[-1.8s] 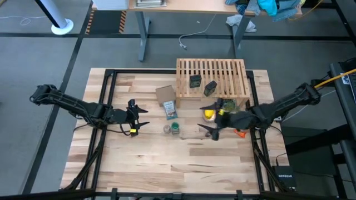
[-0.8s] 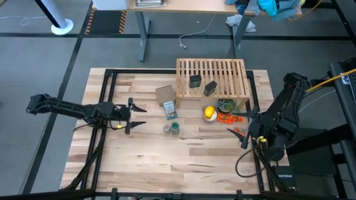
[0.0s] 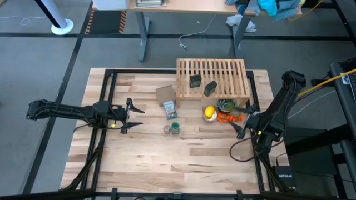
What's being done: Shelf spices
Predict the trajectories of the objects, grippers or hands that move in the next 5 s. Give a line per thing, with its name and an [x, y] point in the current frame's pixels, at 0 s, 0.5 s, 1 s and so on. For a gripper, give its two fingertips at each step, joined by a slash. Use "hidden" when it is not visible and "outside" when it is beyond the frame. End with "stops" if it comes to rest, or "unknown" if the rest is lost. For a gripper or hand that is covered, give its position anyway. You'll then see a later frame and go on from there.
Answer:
robot's right gripper: [227, 120]/[233, 108] [227, 109]/[235, 99] [227, 108]/[235, 98] [224, 114]/[231, 103] [222, 112]/[228, 100] [219, 102]/[224, 89] [213, 95]/[216, 83] [209, 96]/[210, 84] [208, 94]/[210, 83] [208, 95]/[210, 84] [209, 94]/[209, 90]

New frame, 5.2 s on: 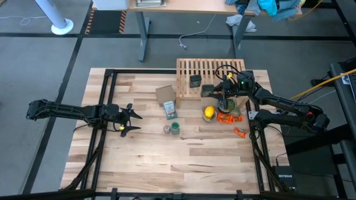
dark green spice tin: [207, 91] [207, 91] [211, 91] [211, 106] [212, 121] [204, 124] [196, 128] [189, 132] stops
robot's right gripper: [209, 94]/[209, 90] [209, 94]/[209, 91] [212, 95]/[212, 91] [213, 114]/[212, 109] [213, 123]/[212, 119] [210, 125]/[209, 120] [196, 131]/[196, 127] [189, 135]/[189, 130] [189, 133]/[189, 128] stops

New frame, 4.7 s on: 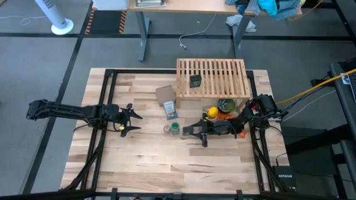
robot's right gripper: [189, 133]/[189, 126] [189, 134]/[189, 126] [192, 131]/[192, 123] [195, 117]/[197, 109] [198, 106]/[203, 99] [208, 96]/[213, 89] [210, 91]/[214, 83] [207, 92]/[209, 79] [202, 87]/[204, 74] [193, 84]/[194, 72] [192, 83]/[193, 75]

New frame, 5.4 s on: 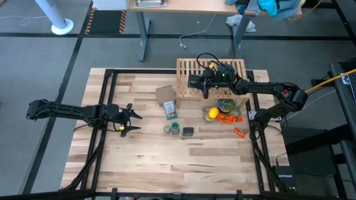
dark green spice tin: [194, 81] [193, 89] [199, 102] [206, 115] [210, 126] [204, 132] [203, 134] stops
robot's right gripper: [190, 84]/[191, 81] [190, 91]/[190, 88] [196, 103]/[198, 99] [203, 119]/[204, 115] [205, 129]/[206, 126] [200, 134]/[201, 131] [198, 137]/[199, 133] [197, 139]/[198, 134] [197, 141]/[199, 132] [202, 138]/[204, 128] [206, 137]/[206, 126]

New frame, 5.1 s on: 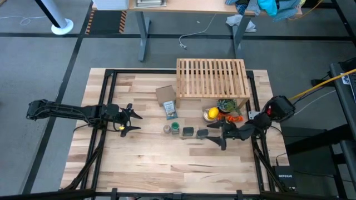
robot's left gripper: [143, 119]/[141, 128] [143, 119]/[141, 128] [143, 116]/[142, 125] [144, 108]/[142, 117] [146, 111]/[144, 119] [146, 106]/[145, 115] [150, 111]/[148, 121] [150, 113]/[150, 122] [153, 122]/[154, 130] [164, 123]/[166, 131] [166, 127]/[168, 136]
robot's right gripper: [206, 137]/[206, 126] [215, 135]/[212, 121] [237, 136]/[228, 121] [241, 140]/[230, 125] [235, 136]/[227, 118] [232, 131]/[227, 113] [238, 136]/[230, 120] [243, 137]/[235, 124] [237, 138]/[230, 125] stops

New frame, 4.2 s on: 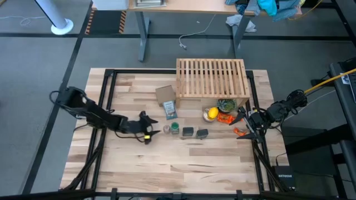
green-lidded spice jar: [175, 128] [176, 128] [176, 128] [177, 128] [177, 126] [177, 125] [177, 124] [179, 123] [182, 124] [181, 121] [180, 119]
robot's left gripper: [159, 123]/[161, 131] [165, 125]/[167, 133] [168, 129]/[170, 138] [173, 119]/[175, 128] [174, 120]/[175, 130] [175, 120]/[177, 129] [176, 118]/[178, 128] [177, 120]/[179, 129] [185, 121]/[186, 130] [185, 124]/[186, 130] [186, 117]/[186, 125]

